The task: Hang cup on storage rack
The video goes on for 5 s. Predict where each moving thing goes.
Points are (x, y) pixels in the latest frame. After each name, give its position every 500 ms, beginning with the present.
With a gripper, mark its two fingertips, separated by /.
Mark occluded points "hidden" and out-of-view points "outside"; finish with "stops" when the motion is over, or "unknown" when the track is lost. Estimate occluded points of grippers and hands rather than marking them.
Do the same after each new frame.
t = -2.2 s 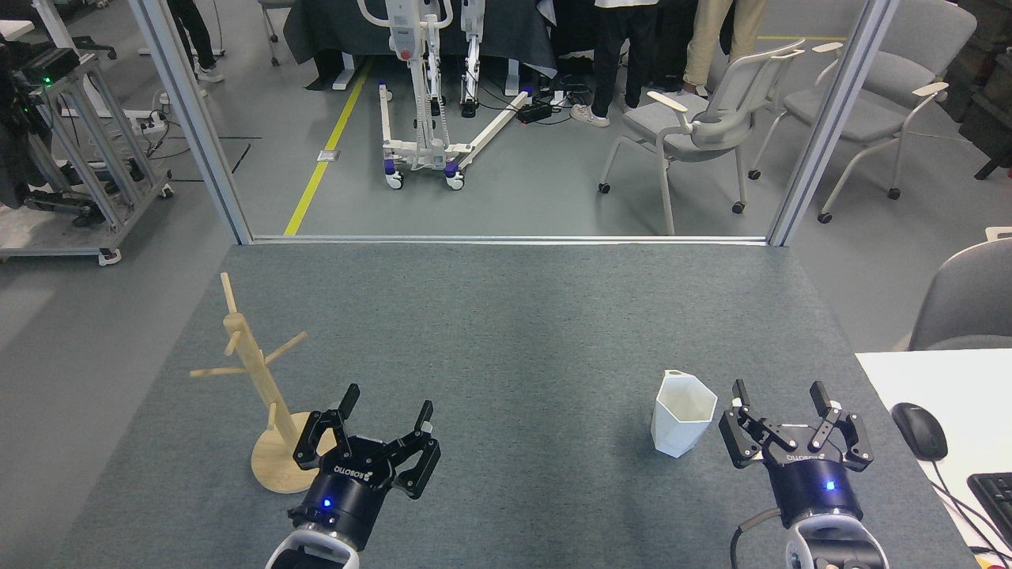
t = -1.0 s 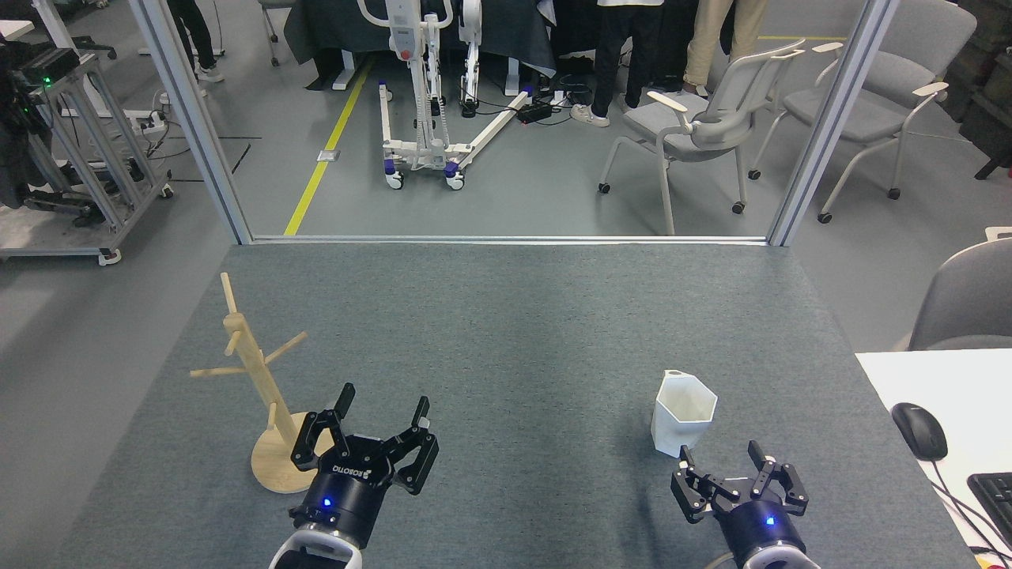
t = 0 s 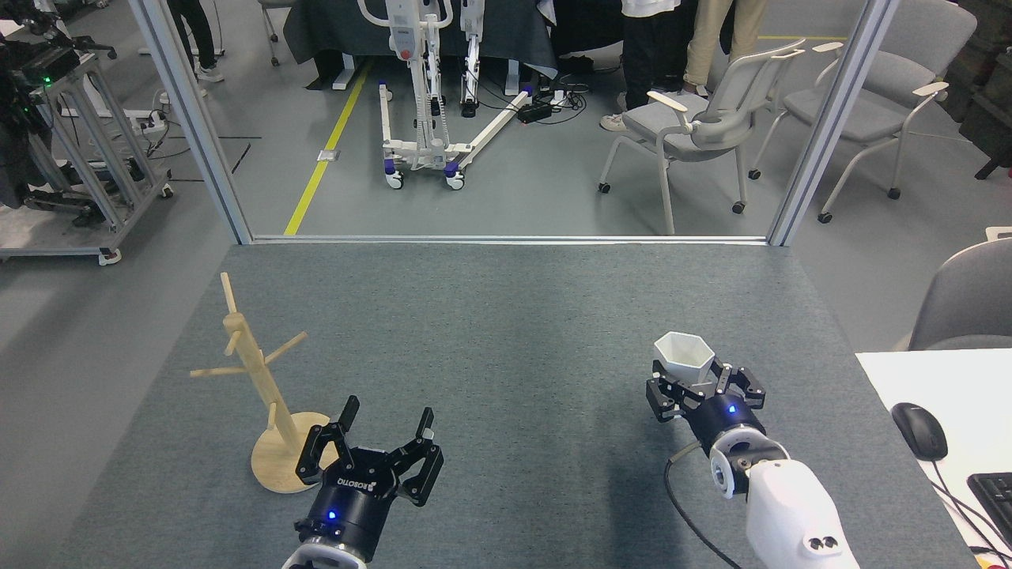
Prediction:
white hexagonal cup: (683, 373) (676, 258) (621, 249) (555, 288) (531, 299) (529, 301) (513, 307) stops
robot's left gripper: (360, 397)/(428, 408) (360, 397)/(428, 408) (426, 402)/(490, 430) (532, 425)/(603, 452) (500, 400)/(571, 414) (477, 351)/(548, 361) (482, 337)/(551, 349) (480, 321)/(544, 331) (502, 316)/(518, 319) (512, 319)/(512, 319) (516, 320)/(516, 320)
robot's right gripper: (683, 360)/(683, 360) (692, 218)/(692, 218) (621, 236)/(621, 236) (549, 282)/(549, 282) (531, 287)/(531, 287) (539, 288)/(539, 288) (517, 293)/(517, 293) (503, 303)/(503, 303) (515, 305)/(501, 307) (537, 298)/(481, 306) (540, 291)/(482, 301)

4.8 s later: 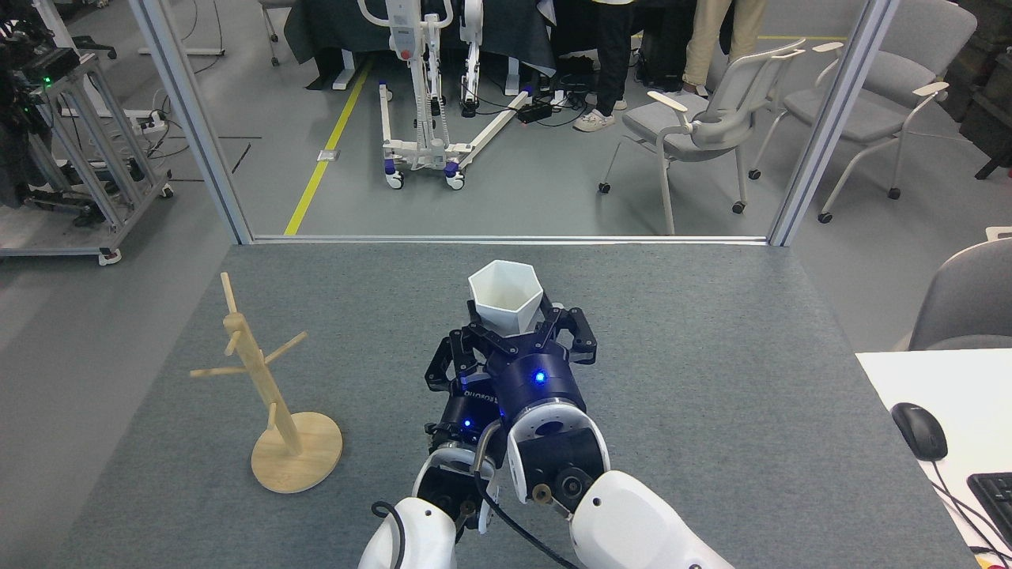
white hexagonal cup: (508, 305) (514, 319) (515, 316) (519, 313) (538, 307) (509, 314) (422, 331) (297, 370) (211, 409) (159, 439) (174, 412)
robot's left gripper: (515, 320)/(515, 320) (524, 325)/(524, 325) (523, 320)/(523, 320) (529, 318)/(529, 318) (545, 311)/(545, 311) (516, 318)/(516, 318) (423, 329)/(423, 329) (285, 368)/(287, 368) (193, 421)/(205, 417) (145, 450)/(157, 446) (158, 421)/(170, 418)
robot's right gripper: (539, 294)/(482, 303) (552, 266)/(474, 279) (585, 204)/(480, 223) (671, 190)/(571, 198) (760, 306)/(691, 289) (742, 406)/(679, 383) (793, 407)/(729, 395) (819, 395)/(756, 379) (825, 372)/(761, 356) (800, 371)/(738, 356) (756, 370)/(694, 365)

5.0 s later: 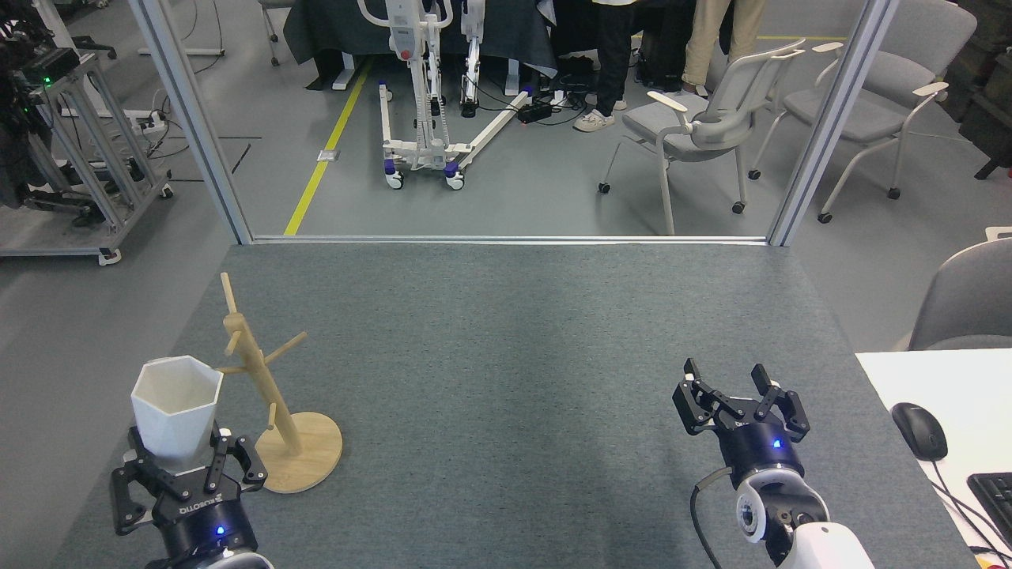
white hexagonal cup: (175, 409) (197, 402) (217, 405) (230, 413) (236, 410) (243, 411) (243, 414) (230, 420) (236, 424) stops
robot's left gripper: (161, 418)/(172, 415) (181, 409)/(193, 407) (165, 423)/(247, 409) (187, 415)/(268, 406) (186, 394)/(273, 383) (193, 398)/(278, 387) (207, 409)/(288, 402) (209, 415)/(290, 408) (290, 379)/(370, 388) (460, 359)/(524, 386) (469, 337)/(536, 356)
robot's right gripper: (758, 370)/(695, 366) (767, 371)/(703, 366) (765, 373)/(702, 369) (759, 371)/(697, 366) (762, 371)/(699, 365) (772, 368)/(708, 363) (773, 372)/(710, 367) (774, 373)/(710, 367) (774, 371)/(711, 364) (793, 367)/(729, 357) (815, 374)/(748, 364)

